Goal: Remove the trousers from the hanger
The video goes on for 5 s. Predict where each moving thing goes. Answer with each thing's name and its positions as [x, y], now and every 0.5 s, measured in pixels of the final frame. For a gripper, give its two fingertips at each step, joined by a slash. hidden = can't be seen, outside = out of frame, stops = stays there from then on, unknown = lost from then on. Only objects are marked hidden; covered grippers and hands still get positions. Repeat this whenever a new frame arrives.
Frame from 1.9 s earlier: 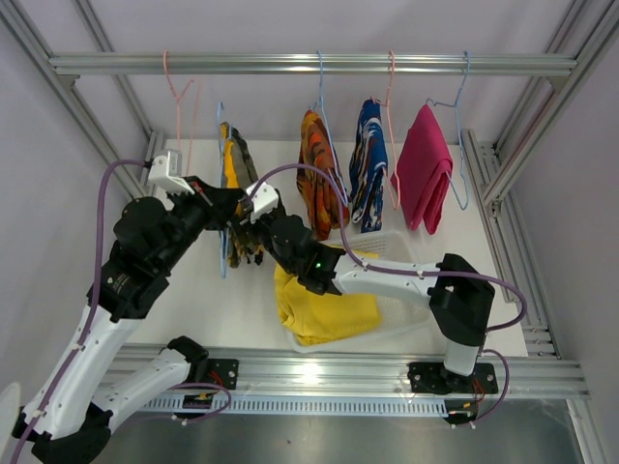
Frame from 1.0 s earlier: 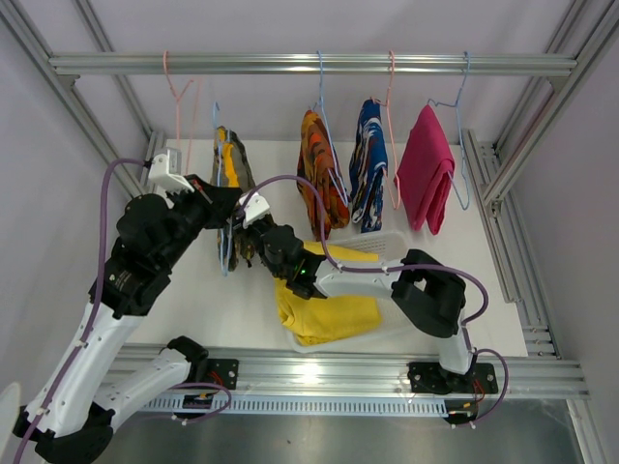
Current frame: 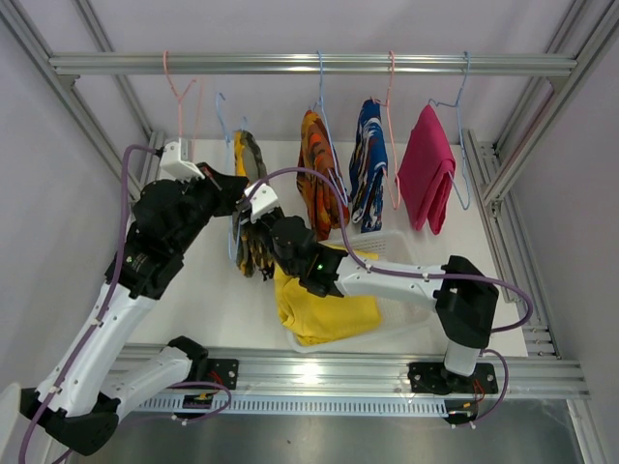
grey and yellow camouflage trousers: [252, 206] [251, 211] [256, 204] [262, 197] [264, 182] [272, 169] [287, 174] [322, 201] [348, 237] [384, 255] [410, 266]
light blue wire hanger: [233, 178] [234, 176] [238, 171] [242, 165] [245, 162] [242, 162] [235, 162] stops
orange camouflage trousers: [320, 176] [320, 176] [320, 176] [320, 176] [320, 176] [320, 176] [320, 176] [318, 174] [316, 161] [312, 159] [316, 167]
robot's left gripper: [245, 178]/[245, 178] [247, 176]/[247, 176] [232, 170]/[232, 170] [235, 170]/[235, 170] [239, 170]/[239, 170] [237, 172]/[237, 172] [232, 171]/[232, 171] stops
robot's right gripper: [248, 203]/[251, 201] [245, 205]/[247, 203] [255, 194]/[258, 192] [267, 178]/[271, 176] [266, 157]/[269, 155] [263, 146]/[267, 144] [280, 148]/[284, 146] [337, 163]/[340, 161] [371, 210]/[375, 208] [416, 228]/[419, 227] [443, 237]/[445, 237]

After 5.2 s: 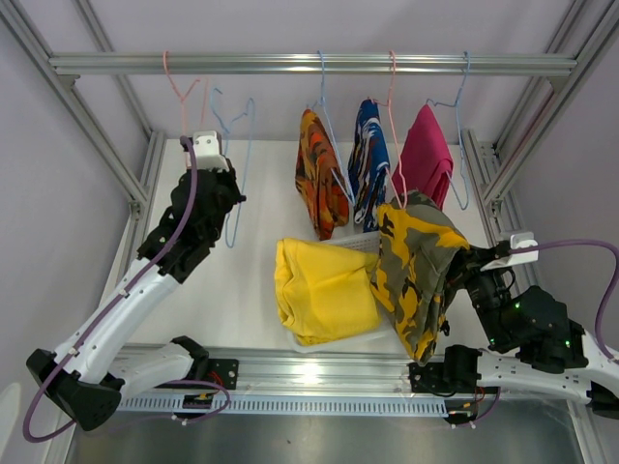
grey and yellow camouflage trousers: [418, 269] [414, 270] [411, 271] [404, 273] [367, 277] [337, 280] [331, 282] stops
robot's right gripper: [445, 237]/[447, 237] [461, 234]/[464, 234] [464, 235]/[468, 234] [420, 235]/[423, 235] [347, 242]/[349, 241] [284, 265]/[301, 254] [267, 272]/[292, 255] [296, 259]/[301, 257] [303, 283]/[303, 283] [312, 280]/[312, 280] [337, 293]/[337, 293]

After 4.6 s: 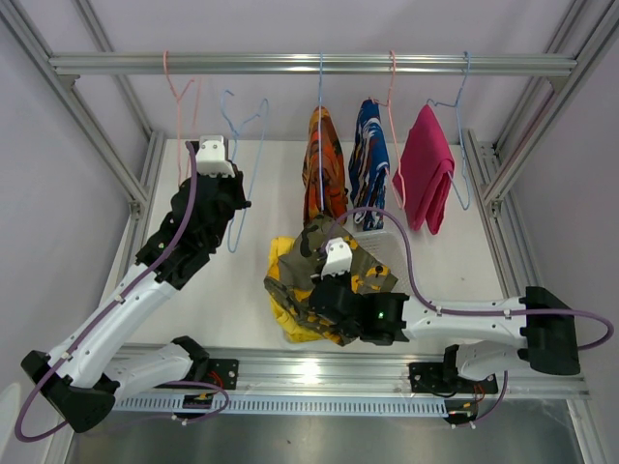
grey and yellow camouflage trousers: [327, 280] [328, 280] [328, 280] [328, 280] [328, 280] [328, 280] [325, 280] [317, 280] [310, 280] stops
light blue wire hanger: [243, 163] [243, 163] [246, 164] [245, 164] [244, 164] [241, 160] [244, 144] [259, 128] [262, 127] stops
white plastic basket: [348, 290] [348, 290] [348, 290] [348, 290] [348, 290] [348, 290] [345, 290] [337, 291] [330, 292] stops
folded yellow trousers: [319, 290] [319, 290] [319, 290] [319, 290] [319, 290] [319, 290] [316, 290] [308, 290] [301, 290] stops
robot's left gripper: [241, 173]/[241, 173] [241, 173]/[241, 173] [242, 173]/[242, 173] [244, 174]/[244, 174] [245, 174]/[245, 174] [237, 171]/[237, 171] [240, 144]/[240, 144] [263, 125]/[263, 125] [259, 136]/[259, 136] [251, 157]/[270, 158] [231, 135]/[258, 138]
robot's right gripper: [319, 278]/[319, 278] [339, 294]/[339, 294] [333, 287]/[350, 283] [326, 284]/[335, 282] [329, 284]/[332, 283] [331, 285]/[332, 285] [321, 293]/[336, 289] [308, 294]/[324, 290] [300, 295]/[315, 291] [299, 296]/[315, 292] [306, 295]/[325, 289]

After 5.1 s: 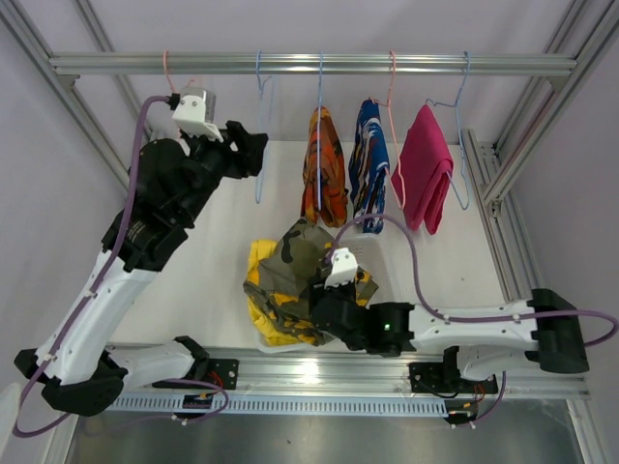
orange camouflage trousers: [324, 169] [324, 169] [324, 169] [324, 169] [327, 164] [331, 165] [332, 167] [327, 165] [322, 163] [314, 167] [307, 175]
light blue wire hanger: [320, 135] [320, 135] [320, 135] [320, 135] [322, 134] [328, 127] [332, 114] [321, 110] [310, 106] [303, 116] [299, 137]
robot's left gripper: [238, 131]/[267, 135] [302, 142]/[329, 149] [319, 143]/[340, 146] [333, 141]/[340, 142] [337, 146]/[339, 146] [342, 144]/[343, 144] [343, 113]/[343, 113] [328, 108]/[328, 108] [311, 96]/[311, 96] [300, 123]/[300, 123] [298, 143]/[298, 143]
robot's right gripper: [309, 287]/[329, 281] [349, 265]/[372, 261] [364, 266]/[389, 262] [366, 266]/[391, 263] [367, 270]/[392, 267] [365, 275]/[390, 271] [362, 278]/[386, 274] [359, 278]/[383, 273] [344, 263]/[375, 255] [323, 213]/[358, 207] [301, 197]/[333, 189]

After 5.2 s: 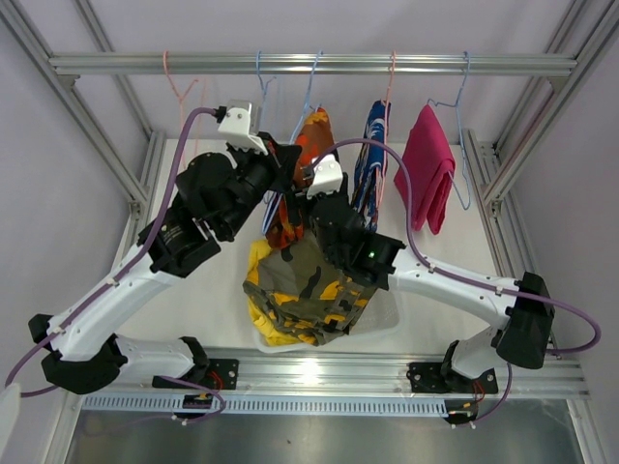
orange camouflage trousers: [304, 179] [305, 177] [308, 174] [311, 169] [322, 169] [332, 176] [342, 187] [352, 198] [358, 203] [365, 202] [399, 200]
light blue wire hanger: [297, 147] [296, 145] [297, 142] [303, 134] [313, 126] [317, 136] [317, 160] [317, 183] [314, 202] [308, 217] [302, 241]
robot's left gripper: [298, 146]/[298, 146] [299, 148]/[299, 148] [295, 142]/[295, 142] [307, 130]/[307, 130] [320, 122]/[320, 122] [321, 134]/[321, 134] [322, 190]/[322, 190] [316, 192]/[316, 192] [306, 209]/[306, 209] [301, 220]/[301, 220] [282, 246]/[282, 246]
robot's right gripper: [293, 192]/[324, 184] [292, 185]/[322, 178] [307, 170]/[310, 169] [322, 165]/[325, 164] [337, 141]/[339, 140] [339, 151]/[342, 150] [356, 149]/[359, 148] [367, 153]/[370, 152] [373, 156]/[376, 155] [383, 149]/[386, 148] [447, 138]/[450, 137]

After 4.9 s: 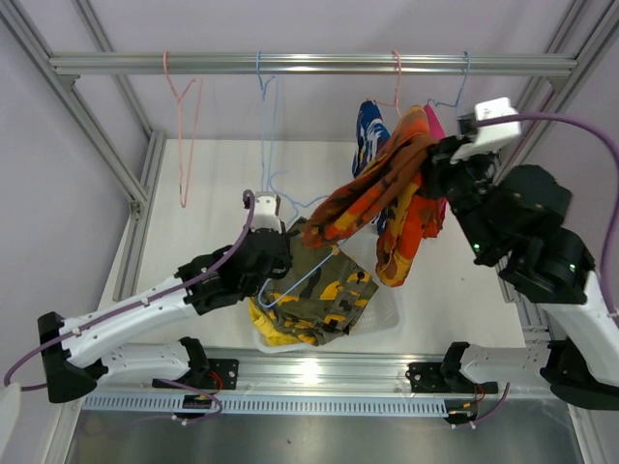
orange camouflage trousers: [390, 195] [414, 215] [400, 247] [399, 266] [356, 274] [321, 281] [320, 284] [316, 281] stops
light blue wire hanger: [303, 238] [296, 244] [276, 223] [244, 201] [234, 201] [225, 201] [225, 203] [227, 206] [228, 208] stops
robot's left gripper: [286, 238]/[286, 238] [277, 248]/[277, 248] [254, 217]/[254, 217] [232, 208]/[232, 208] [217, 208]/[217, 208] [205, 209]/[205, 209] [203, 209]/[203, 209] [213, 213]/[213, 213] [211, 216]/[211, 216] [213, 217]/[213, 217] [218, 220]/[218, 220]
robot's right gripper: [424, 141]/[427, 140] [447, 154]/[451, 153] [418, 210]/[420, 209] [427, 217]/[430, 216] [332, 234]/[334, 232] [266, 273]/[289, 255] [283, 253]/[288, 249] [273, 267]/[273, 267] [272, 280]/[272, 280] [293, 269]/[293, 269] [313, 291]/[313, 291]

